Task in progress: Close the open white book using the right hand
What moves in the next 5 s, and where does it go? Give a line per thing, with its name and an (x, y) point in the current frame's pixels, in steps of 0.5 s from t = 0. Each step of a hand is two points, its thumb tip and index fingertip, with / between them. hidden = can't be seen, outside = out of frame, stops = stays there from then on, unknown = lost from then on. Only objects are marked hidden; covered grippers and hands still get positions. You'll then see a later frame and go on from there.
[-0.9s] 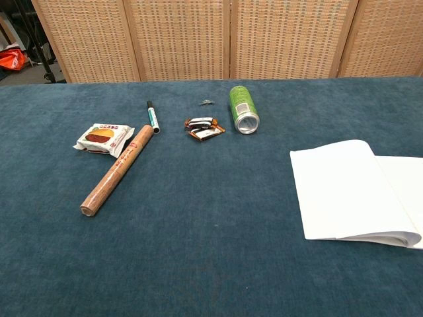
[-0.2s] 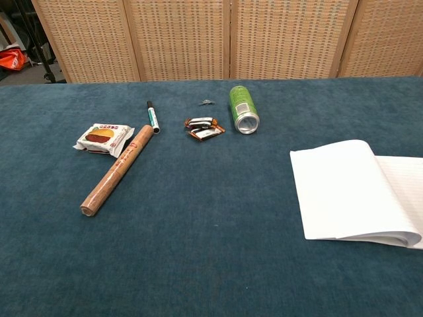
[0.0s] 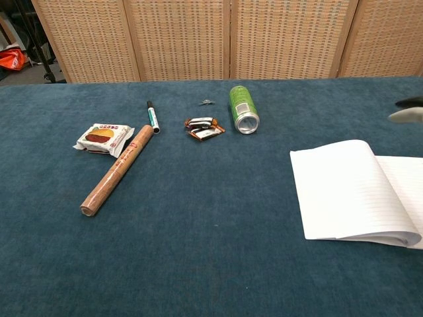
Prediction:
white book with yellow-striped cover: (360, 194) (360, 194) (360, 194) (360, 194) (360, 194) (360, 194) (360, 194) (360, 193) (364, 180) (376, 166) (389, 151)
right robot hand: (422, 195)/(389, 118) (379, 232)/(325, 155) (366, 236)/(313, 164) (367, 238)/(314, 163) (368, 242)/(314, 168) (368, 246)/(314, 175) (368, 248)/(314, 178) (364, 241)/(313, 179) (359, 224)/(315, 176) (369, 200)/(335, 152) (394, 175)/(374, 127)

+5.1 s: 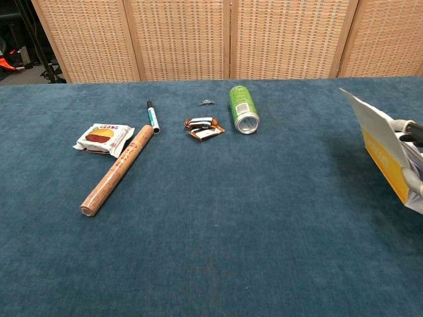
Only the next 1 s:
white book with yellow-striped cover: (391, 147) (399, 147) (401, 152)
right robot hand: (403, 170)/(387, 124) (421, 181)/(422, 129) outside

